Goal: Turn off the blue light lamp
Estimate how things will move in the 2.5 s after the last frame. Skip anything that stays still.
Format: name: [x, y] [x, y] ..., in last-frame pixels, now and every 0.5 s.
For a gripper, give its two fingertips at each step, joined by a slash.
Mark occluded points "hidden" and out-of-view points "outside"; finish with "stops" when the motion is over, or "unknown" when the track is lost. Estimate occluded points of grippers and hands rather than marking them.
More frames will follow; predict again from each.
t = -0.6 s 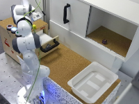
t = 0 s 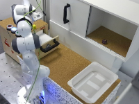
robot gripper: [28, 28]/[29, 28] [27, 28]/[28, 28] [24, 28]/[25, 27] [21, 27]/[22, 26] [17, 27]/[18, 26] [15, 26]/[16, 26]

